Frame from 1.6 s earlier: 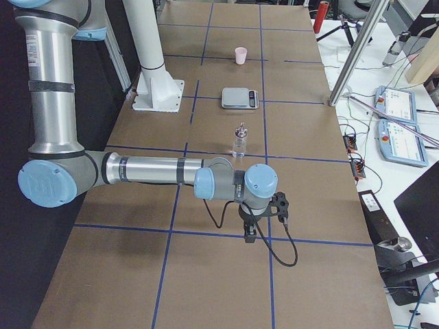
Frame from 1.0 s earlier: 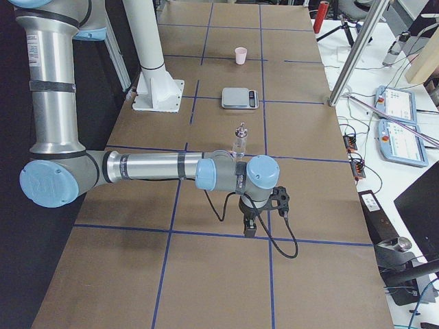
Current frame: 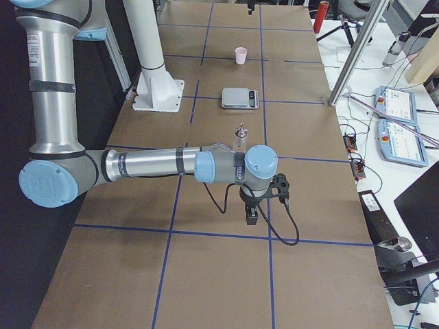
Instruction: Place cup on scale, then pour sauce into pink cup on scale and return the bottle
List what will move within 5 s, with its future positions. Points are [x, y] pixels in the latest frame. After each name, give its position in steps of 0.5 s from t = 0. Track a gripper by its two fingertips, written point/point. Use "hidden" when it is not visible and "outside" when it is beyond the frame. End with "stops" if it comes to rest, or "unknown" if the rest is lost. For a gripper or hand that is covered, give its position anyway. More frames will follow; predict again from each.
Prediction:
pink cup: [241, 56] [241, 56] [241, 56] [242, 55] [243, 54] [244, 53] [244, 64] [244, 77] [242, 87] stops
robot's left gripper: [252, 17]/[250, 20] [245, 35]/[244, 40] [244, 41]/[242, 47] [243, 46]/[242, 51] [242, 51]/[241, 52] [245, 47]/[245, 47] [246, 55]/[246, 55] [244, 75]/[244, 76] [242, 82]/[242, 83] stops

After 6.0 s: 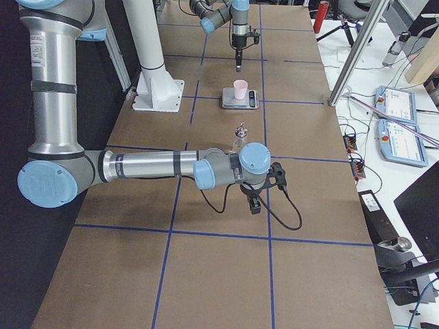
robot's left gripper: [239, 69]/[239, 72] [246, 59]/[246, 61] [248, 48]/[248, 51] [253, 41]/[253, 44] [256, 36]/[255, 40] [257, 35]/[256, 38] stops
robot's right gripper: [247, 186]/[253, 208] [244, 168]/[251, 188] [227, 143]/[230, 161] [219, 137]/[221, 153] [229, 131]/[230, 146] [237, 134]/[237, 148] [238, 136]/[238, 149] [238, 137]/[238, 150] [239, 138]/[238, 151] [239, 142]/[239, 156] [242, 139]/[241, 153]

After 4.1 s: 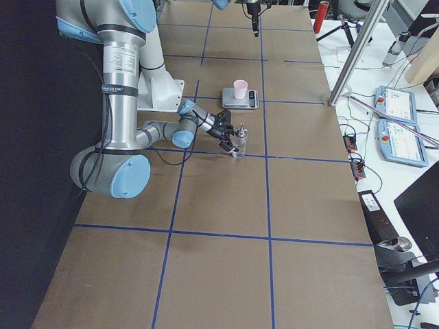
clear glass sauce bottle: [239, 142] [239, 142] [239, 142] [241, 142] [242, 141] [243, 134] [244, 122] [244, 112] [245, 104] [246, 96] [247, 93]
robot's right gripper: [239, 139]/[239, 152] [240, 142]/[239, 156] [242, 139]/[242, 152] [245, 138]/[245, 151] [246, 142]/[246, 155] [248, 137]/[247, 147] [249, 122]/[249, 130] [250, 113]/[251, 119] [252, 99]/[253, 103] [251, 99]/[253, 100] [252, 100]/[255, 97]

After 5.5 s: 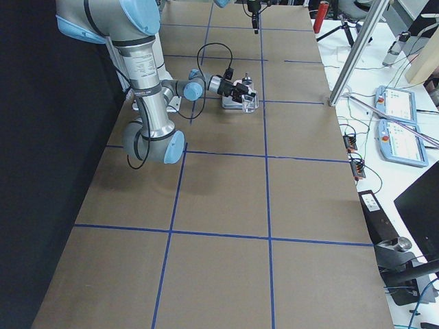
clear glass sauce bottle: [248, 95] [248, 96] [248, 97] [248, 96] [248, 95] [249, 94] [250, 93] [250, 92] [248, 90] [245, 89] [242, 88]
robot's right gripper: [253, 102]/[256, 97] [253, 105]/[256, 97] [253, 104]/[256, 95] [253, 103]/[255, 93] [253, 103]/[256, 92] [253, 102]/[256, 91] [254, 99]/[257, 87] [254, 98]/[257, 86] [253, 97]/[256, 86] [250, 100]/[252, 91] [247, 97]/[249, 95]

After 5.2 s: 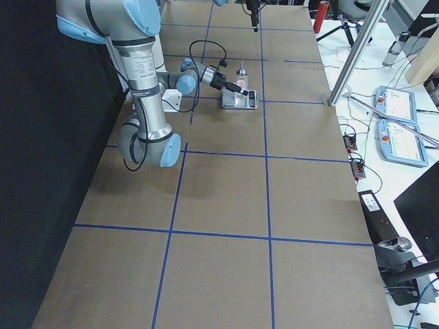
clear glass sauce bottle: [241, 87] [240, 99] [240, 112] [240, 122] [241, 132] [241, 139] stops
robot's right gripper: [246, 94]/[248, 95] [245, 102]/[246, 109] [246, 115]/[246, 124] [249, 129]/[247, 138] [249, 138]/[247, 148] [249, 139]/[248, 149] [249, 140]/[247, 150] [247, 137]/[245, 151] [244, 137]/[243, 150] [238, 136]/[237, 150] [230, 143]/[229, 158]

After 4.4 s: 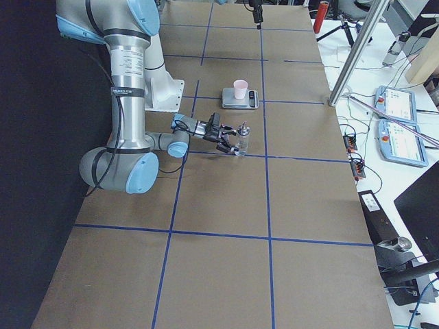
robot's left gripper: [262, 22]/[260, 29] [262, 23]/[260, 29] [262, 23]/[260, 29] [263, 22]/[260, 29] [264, 12]/[260, 19] outside/[258, 5] outside/[256, 3] outside/[254, 1] outside/[257, 1] outside outside
robot's right gripper: [240, 136]/[238, 150] [232, 141]/[231, 156] [225, 154]/[225, 170] [229, 164]/[230, 181] [242, 176]/[244, 194] [246, 187]/[249, 207] [240, 194]/[243, 216] [245, 200]/[249, 223] [255, 203]/[263, 225] [250, 203]/[257, 226] [239, 204]/[244, 227]

